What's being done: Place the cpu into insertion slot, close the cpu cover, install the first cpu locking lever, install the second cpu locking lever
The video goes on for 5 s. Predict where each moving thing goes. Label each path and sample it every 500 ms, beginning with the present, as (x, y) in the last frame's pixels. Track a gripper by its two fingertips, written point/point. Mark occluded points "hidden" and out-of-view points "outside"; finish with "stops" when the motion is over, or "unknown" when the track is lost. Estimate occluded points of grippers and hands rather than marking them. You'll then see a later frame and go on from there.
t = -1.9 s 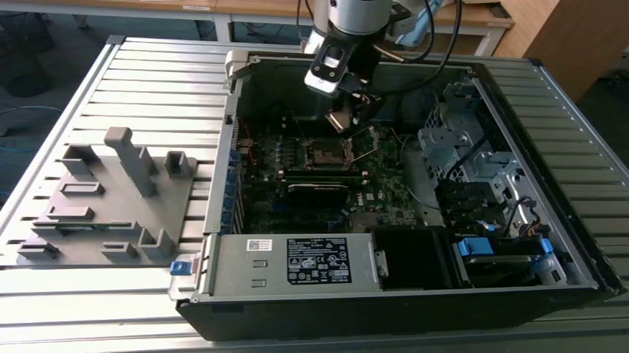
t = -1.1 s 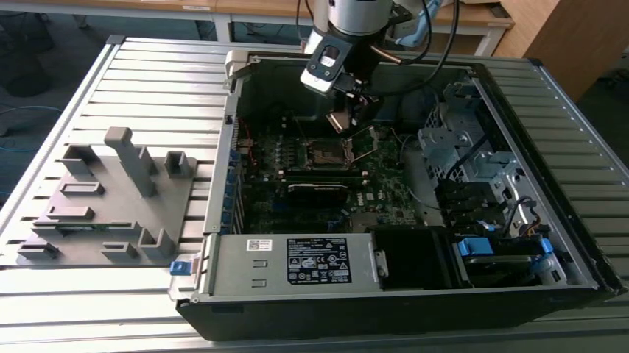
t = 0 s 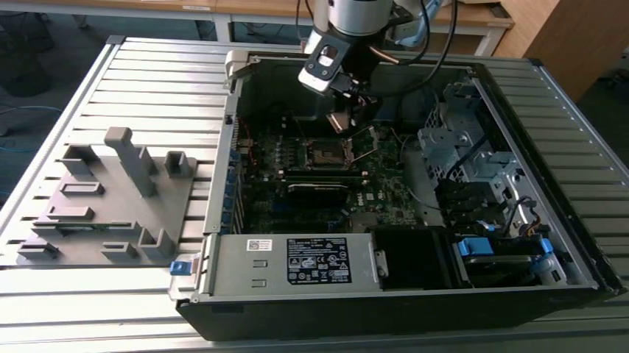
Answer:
silver CPU chip: (344, 122) (344, 123) (345, 123) (345, 124) (346, 125) (345, 126) (344, 127) (342, 127) (341, 129) (340, 131) (338, 133)
gripper: (354, 131)/(341, 114) (353, 132)/(343, 114) (352, 134)/(344, 116) (351, 135)/(346, 117) (350, 137)/(347, 118) (350, 137)/(347, 119) (346, 138)/(344, 120) stops

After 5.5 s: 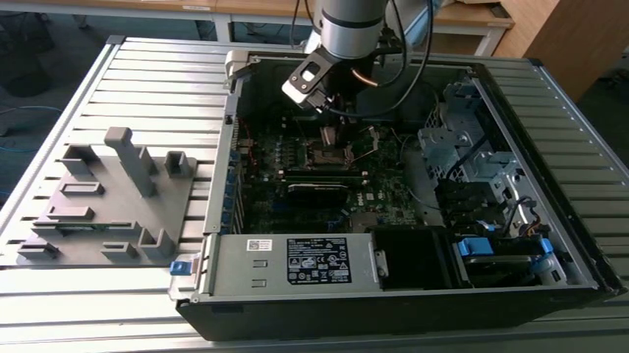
gripper: (342, 146)/(336, 128) (341, 148)/(336, 130) (338, 150)/(334, 131) (333, 153)/(329, 135) stops

